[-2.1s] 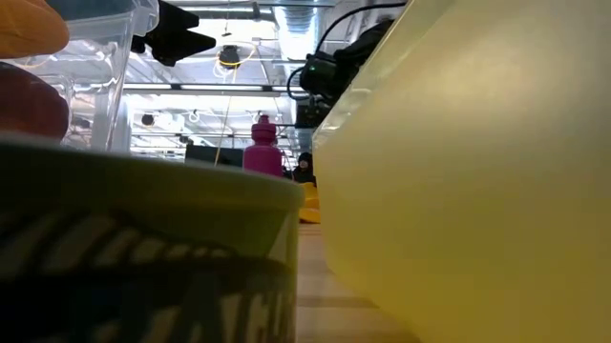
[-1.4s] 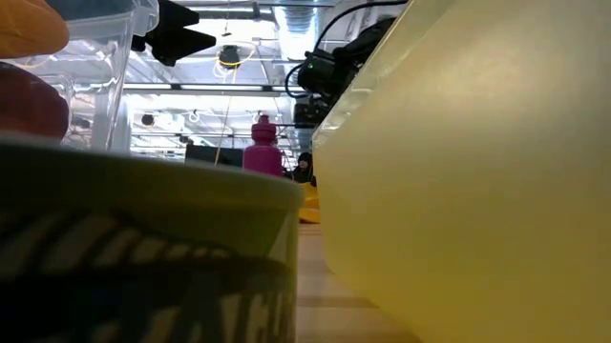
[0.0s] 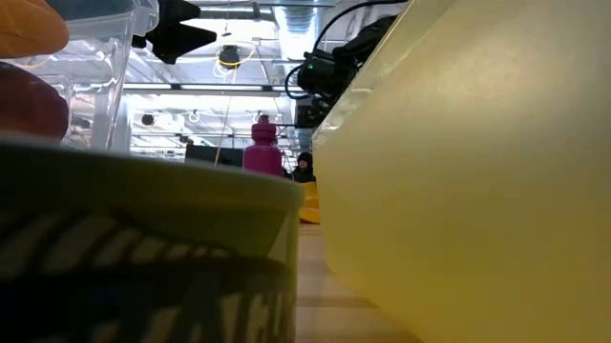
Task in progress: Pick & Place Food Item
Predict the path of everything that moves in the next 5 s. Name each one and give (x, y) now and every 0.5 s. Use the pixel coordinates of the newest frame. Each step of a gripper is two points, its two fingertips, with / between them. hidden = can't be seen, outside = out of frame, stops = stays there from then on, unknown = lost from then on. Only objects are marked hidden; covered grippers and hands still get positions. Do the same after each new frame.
yellow toy pastry: (315, 203) (315, 203) (309, 186) (240, 58) (230, 7) (226, 0) (220, 0) (198, 0) (164, 0) hidden hidden
robot's left gripper: (215, 34)/(199, 12) (215, 29)/(198, 4) (215, 28)/(196, 2) (209, 1)/outside outside outside outside outside outside outside outside
robot's right gripper: (317, 181)/(313, 177) (318, 192)/(316, 190) (313, 176)/(313, 176) (257, 64)/(257, 64) outside outside outside outside outside outside outside

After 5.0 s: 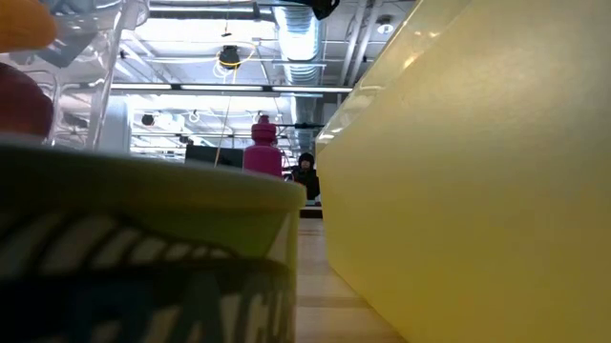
yellow toy pastry: hidden hidden hidden hidden (73, 3) (95, 7) (66, 23) (43, 33) stops
clear plastic bin: (50, 98) (65, 102) (71, 103) (73, 104) (77, 105) (80, 106) (86, 107) stops
orange toy bread loaf: (12, 20) (32, 32) (38, 37) (40, 39) (46, 43) (50, 47) (62, 55) (70, 61) stops
dark red toy food: (11, 105) (32, 111) (40, 115) (43, 117) (50, 121) (55, 123) (66, 128) (74, 131) stops
robot's left gripper: outside outside outside outside (16, 11)/outside outside outside outside outside (207, 34)/(196, 13) (199, 119)/(214, 106)

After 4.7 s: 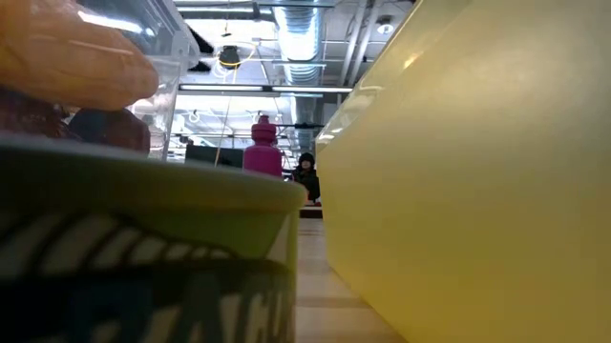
robot's left gripper: (210, 69)/(213, 53) (196, 140)/(215, 130) (175, 154)/(199, 154) (182, 167)/(207, 169) (182, 170)/(206, 173) (162, 153)/(184, 154) (170, 168)/(193, 168) (184, 164)/(207, 164) (175, 168)/(198, 171) (158, 154)/(175, 157) (144, 158)/(144, 158)
robot's right gripper: outside outside/(381, 8) (391, 13)/(376, 35) (387, 17)/(374, 39) (386, 17)/(374, 38) (386, 17)/(374, 38) (384, 19)/(373, 40) stops

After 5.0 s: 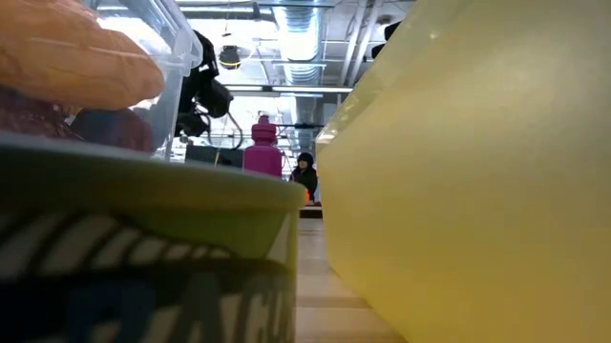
pink bottle: (263, 171) (263, 171) (263, 171) (297, 181) (310, 193) (313, 201) stops
robot's left gripper: (144, 158)/(144, 158) (117, 172)/(117, 172) (152, 184)/(152, 184) (188, 168)/(188, 168) (229, 48)/(229, 48) (215, 4)/outside (183, 109)/(187, 108) (189, 170)/(189, 170) (200, 182)/(200, 182) (224, 171)/(224, 171) (219, 149)/(219, 149)
robot's right gripper: (382, 20)/(371, 41) (377, 4)/(367, 25) (373, 0)/(364, 21) (373, 3)/(364, 23) (344, 57)/(346, 70) (291, 96)/(301, 105) (250, 121)/(263, 127) (246, 93)/(256, 102) (287, 60)/(294, 69) (305, 58)/(309, 66) (307, 89)/(305, 91)

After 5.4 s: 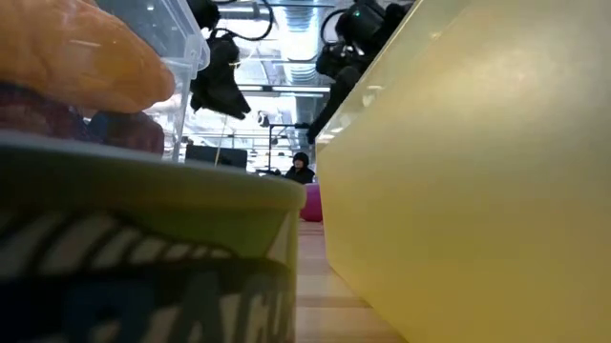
yellow bottle: hidden hidden hidden hidden hidden hidden hidden (221, 125) (228, 108) (238, 81) (260, 83)
robot's left gripper: (244, 117)/(249, 111) (238, 143)/(252, 133) (231, 139)/(244, 132) (243, 158)/(261, 134) (222, 174)/(246, 168) (219, 197)/(245, 194) (220, 193)/(235, 193) (215, 156)/(225, 154) (217, 92)/(224, 85) (238, 87)/(241, 79) (259, 89)/(261, 82)
robot's right gripper: (305, 127)/(307, 133) (306, 129)/(307, 135) (313, 133)/(312, 138) (330, 145)/(328, 151) (330, 144)/(328, 148) (327, 143)/(326, 146) (324, 141)/(324, 145) (300, 118)/(303, 125) outside/(267, 12) (278, 14)/(291, 34) (281, 35)/(293, 56)

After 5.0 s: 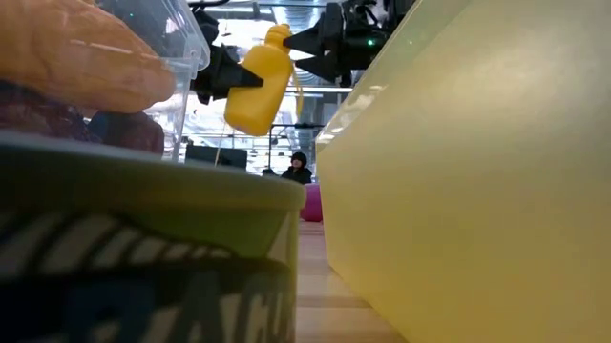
yellow bottle: (260, 83) (261, 79) (261, 81) (258, 79) (265, 86) (325, 75) (348, 74) (357, 76) hidden hidden hidden
robot's left gripper: (259, 89)/(261, 82) (260, 84)/(262, 78) (259, 88)/(261, 81) (253, 75)/(249, 65) (219, 54)/(210, 39) (215, 72)/(206, 60) (214, 70)/(203, 57) (215, 65)/(202, 50) stops
robot's right gripper: (281, 35)/(293, 56) (271, 20)/(283, 45) (248, 24)/(257, 44) (243, 16)/(251, 30) (243, 29)/(256, 40) (293, 23)/(315, 28) (332, 44)/(356, 44) (327, 35)/(349, 33) (310, 28)/(328, 36) outside (409, 36)/(424, 40)

